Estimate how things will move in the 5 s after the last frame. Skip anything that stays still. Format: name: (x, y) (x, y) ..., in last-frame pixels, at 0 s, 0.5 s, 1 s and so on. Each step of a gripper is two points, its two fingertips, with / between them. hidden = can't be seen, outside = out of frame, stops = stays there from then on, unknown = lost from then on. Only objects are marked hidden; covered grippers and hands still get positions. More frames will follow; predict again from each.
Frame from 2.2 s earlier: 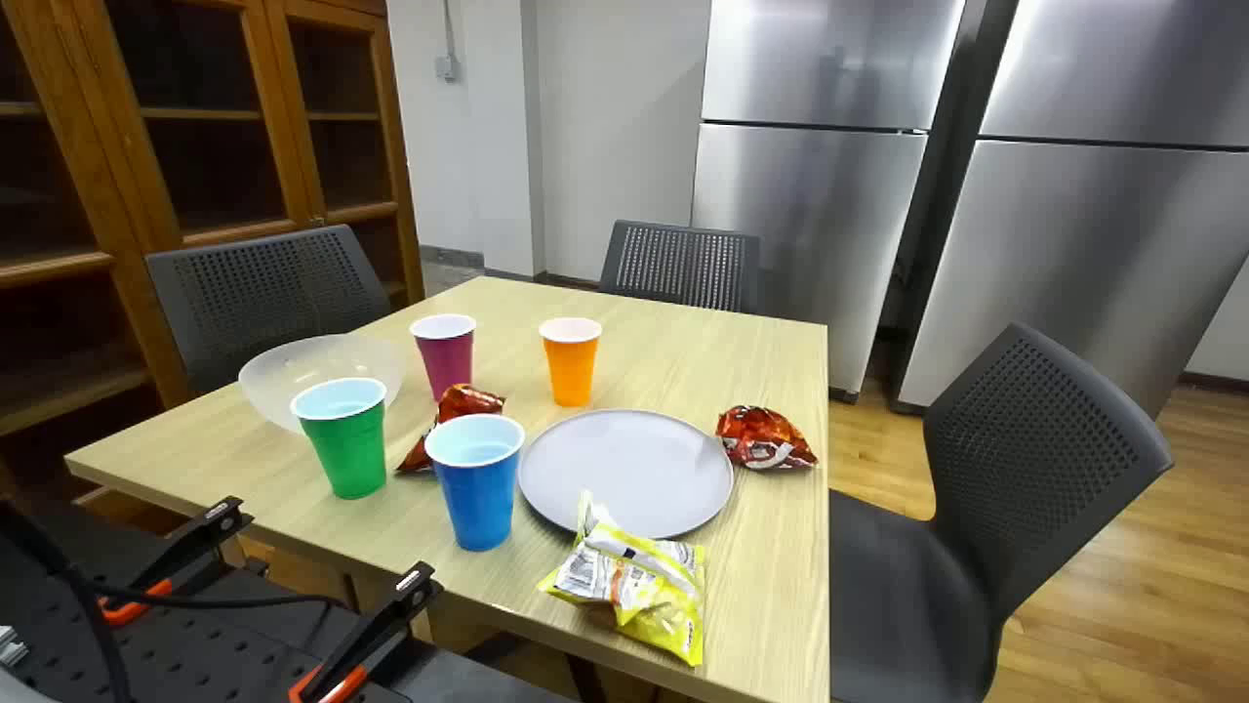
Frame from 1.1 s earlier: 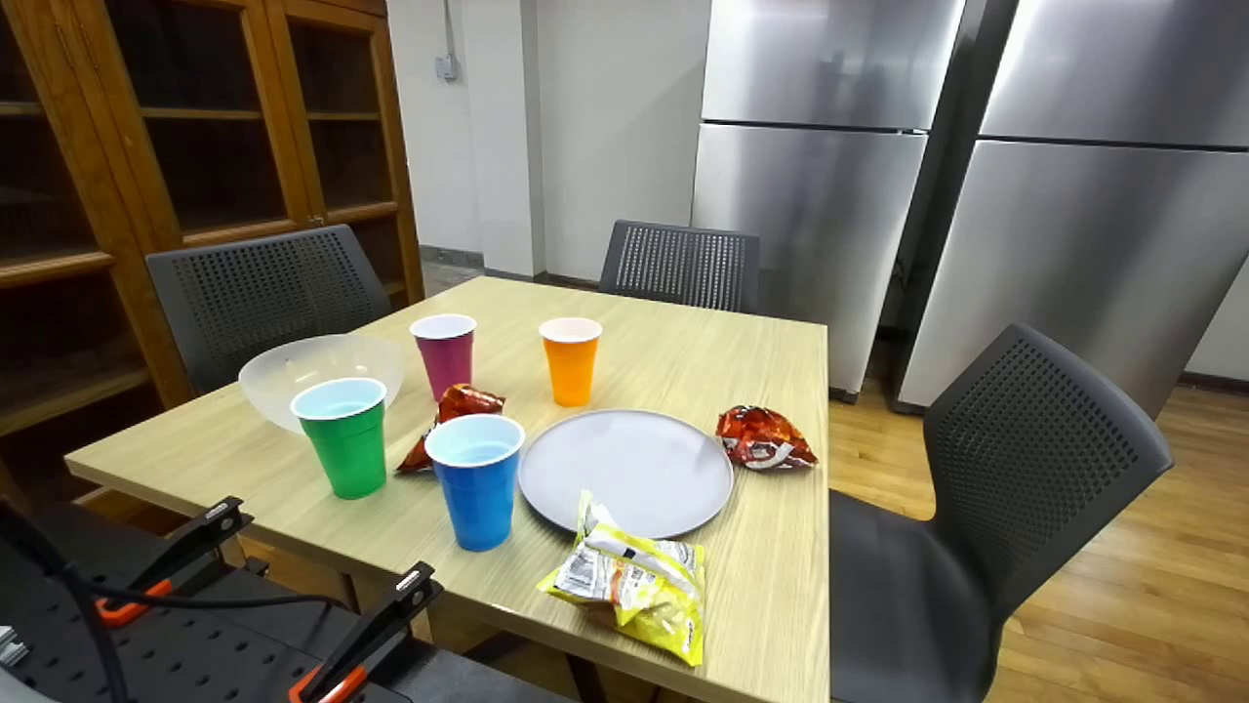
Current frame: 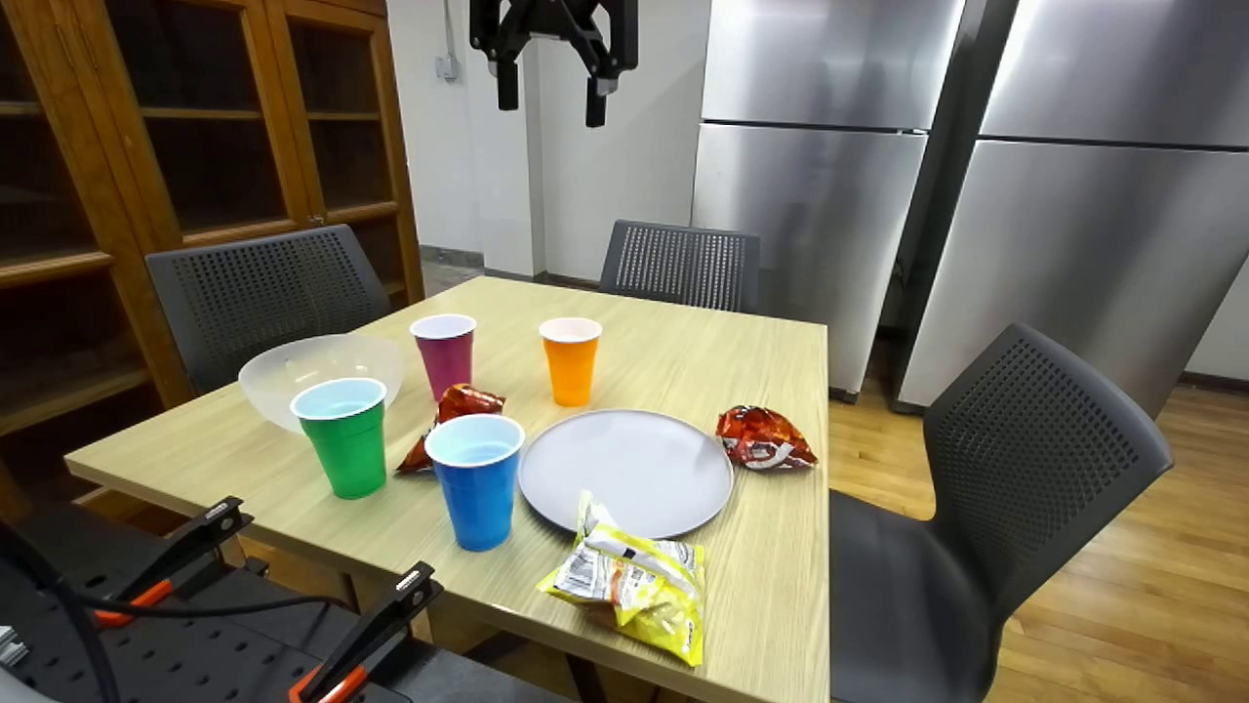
gripper: (596, 126)/(514, 112) (594, 128)/(512, 115) (594, 128)/(512, 115) (594, 128)/(512, 115) (594, 133)/(513, 120) (613, 177)/(541, 161) (619, 227)/(556, 212) (624, 267)/(565, 253) (635, 306)/(580, 295) (633, 329)/(579, 320) (630, 338)/(576, 329)

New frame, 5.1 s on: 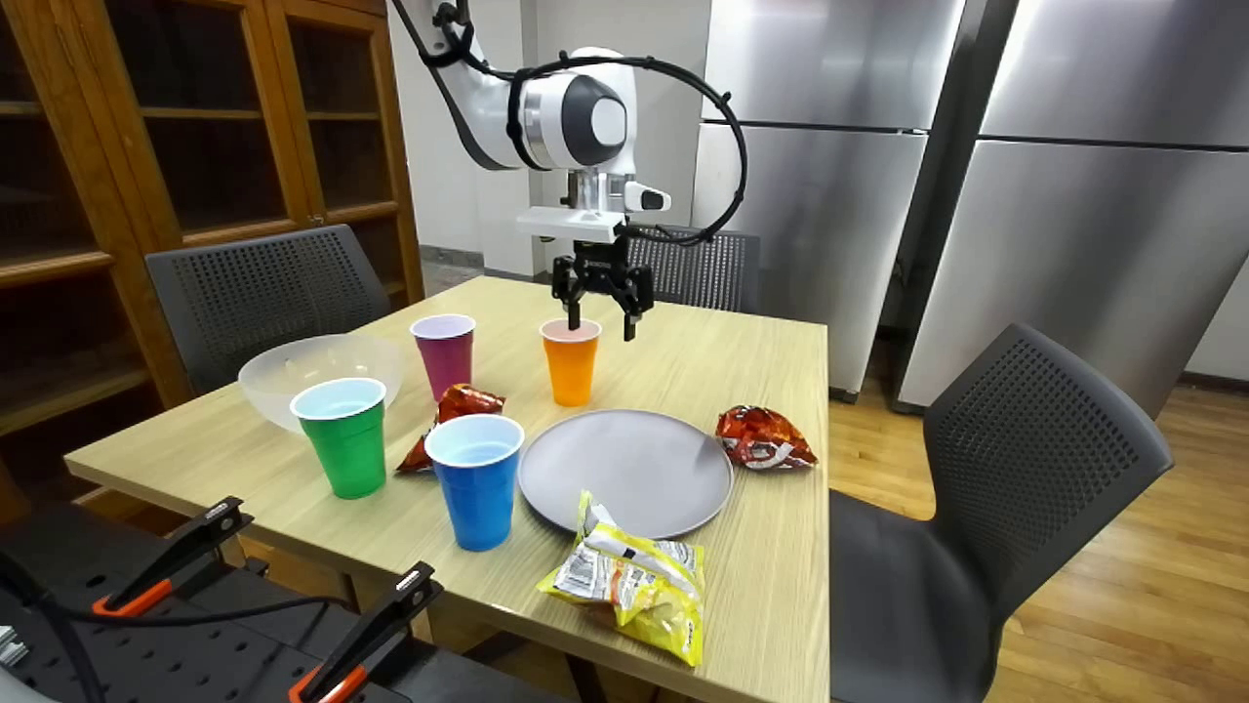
orange plastic cup: (570, 359) (572, 359) (575, 360) (585, 359) (595, 337) (607, 315) (608, 347) (611, 372) (614, 393) stops
gripper: (629, 340)/(576, 332) (626, 346)/(583, 339) (610, 349)/(598, 347) (607, 342)/(604, 342) (610, 310)/(607, 309) (628, 290)/(625, 289) (635, 321)/(632, 319) (634, 356)/(631, 354) (640, 377)/(630, 371) (667, 380)/(630, 357) (695, 346)/(646, 315)

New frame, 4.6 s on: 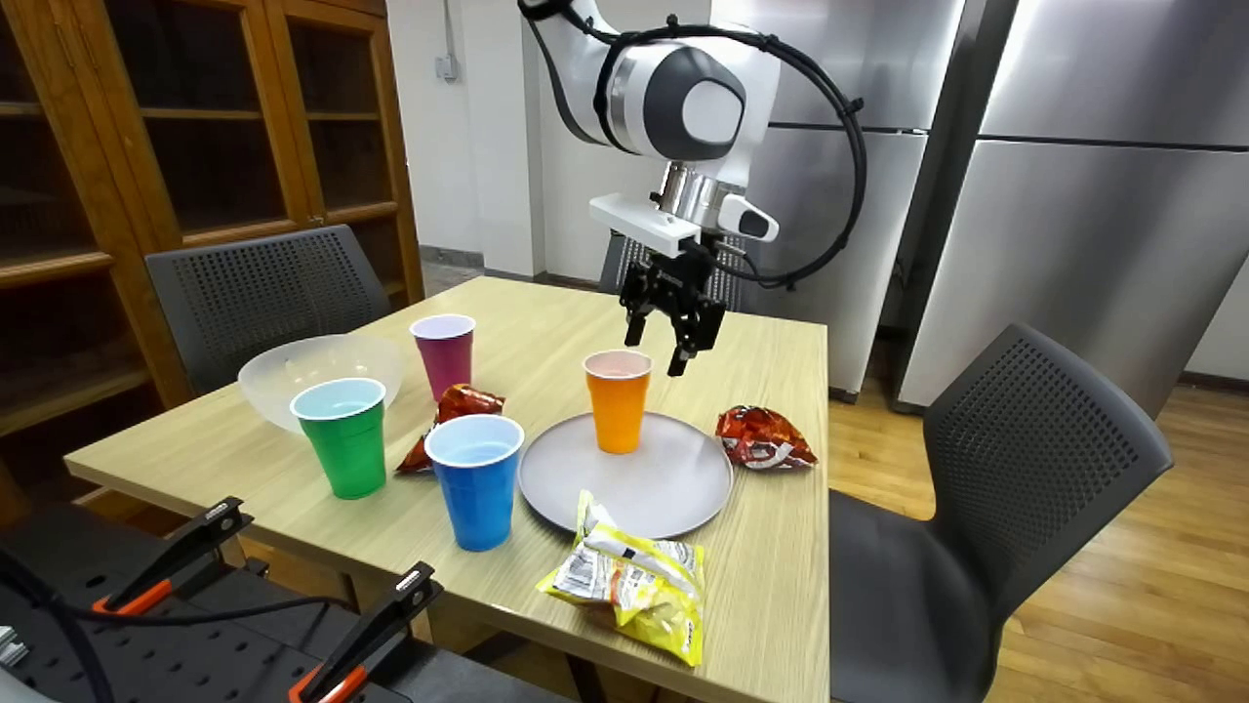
gripper: (675, 376)/(633, 349) (698, 338)/(649, 307) (720, 318)/(673, 284) (745, 321)/(704, 283) (761, 346)/(727, 307) (773, 375)/(744, 337) (779, 400)/(754, 361) (787, 418)/(762, 378) (776, 431)/(753, 391) (766, 423)/(755, 402) (760, 414)/(760, 414)

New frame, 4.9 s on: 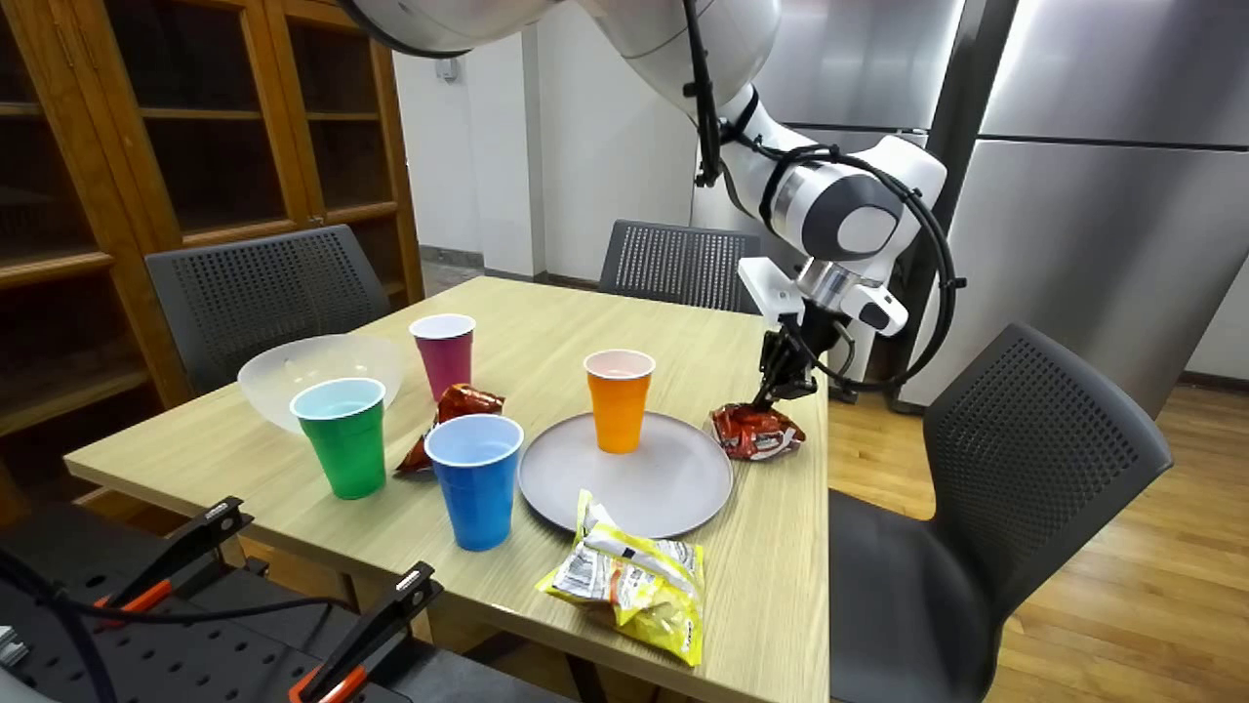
red chip bag: (755, 432) (758, 429) (769, 389) (755, 327) (695, 285) (589, 281) (484, 277) (402, 293) (345, 320) (341, 344) (336, 368)
gripper: (760, 414)/(760, 414) (763, 413)/(762, 413) (776, 371)/(776, 371) (765, 305)/(764, 305) (701, 260)/(701, 260) (601, 246)/(600, 246) (485, 251)/(485, 250) (401, 264)/(401, 264) (346, 292)/(345, 292) (317, 320)/(317, 320) (317, 328)/(317, 328)

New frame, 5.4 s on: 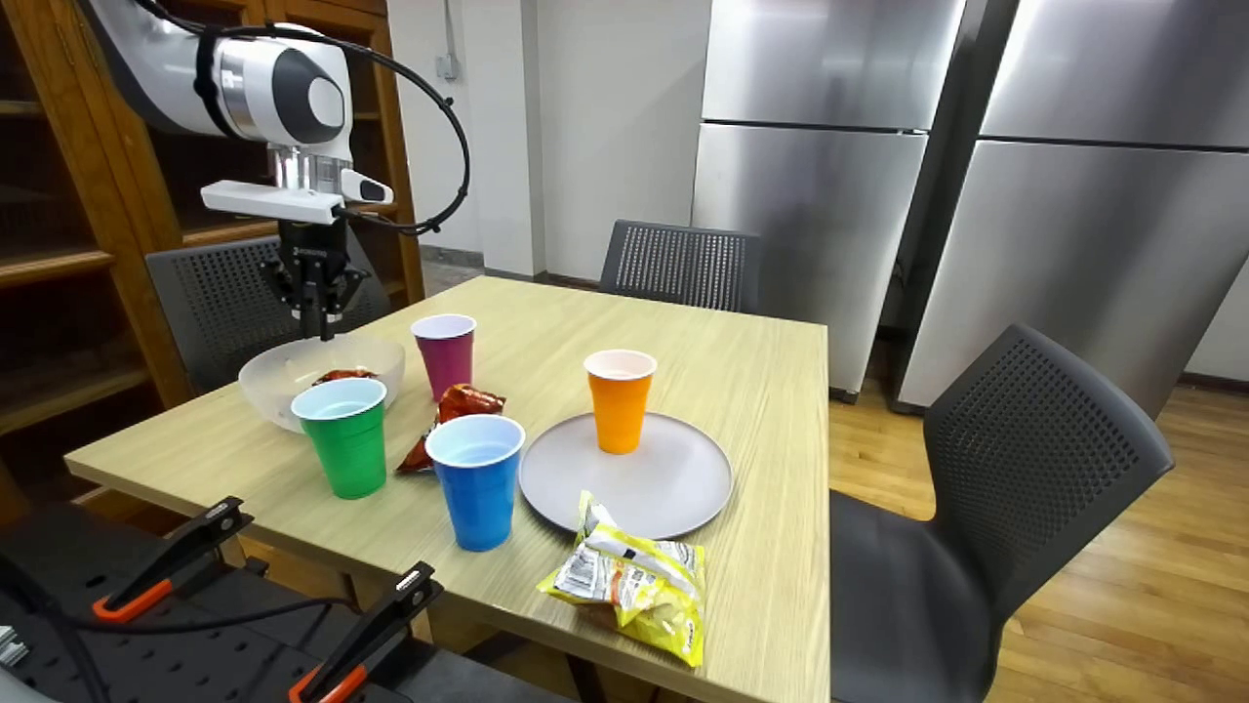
gripper: (327, 338)/(311, 337) (350, 313)/(294, 307) (385, 264)/(313, 257) (407, 251)/(334, 243) (406, 251)/(333, 244) (406, 252)/(333, 244) (406, 252)/(333, 244) (406, 252)/(333, 244) (406, 252)/(333, 244) (406, 252)/(333, 244) (411, 260)/(340, 252)

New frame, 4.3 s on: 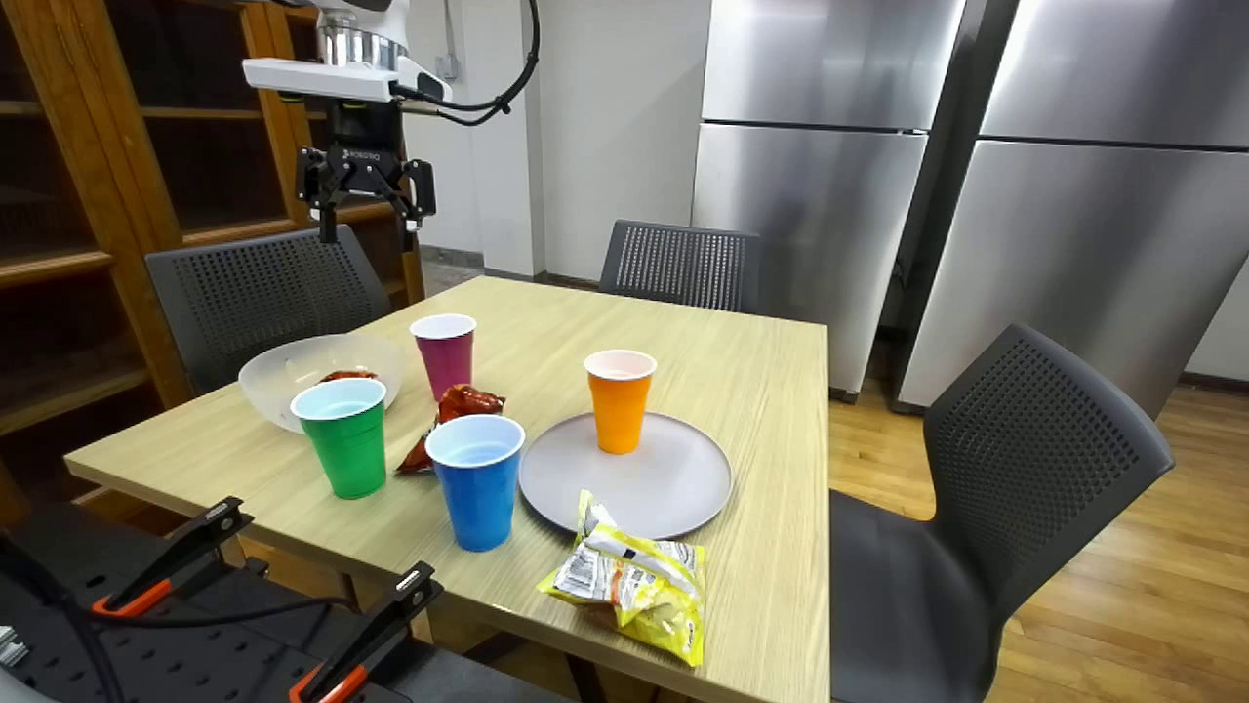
purple plastic cup: (447, 355) (447, 355) (447, 355) (447, 355) (447, 355) (447, 355) (447, 355) (444, 348) (441, 340) (443, 325) (464, 280)
gripper: (406, 252)/(333, 244) (408, 256)/(336, 248) (420, 272)/(352, 264) (435, 291)/(373, 283) (443, 310)/(386, 301) (442, 325)/(387, 316) (441, 332)/(398, 325) (425, 335)/(414, 334) (423, 328)/(420, 327) (421, 302)/(418, 302) (436, 257)/(433, 257)

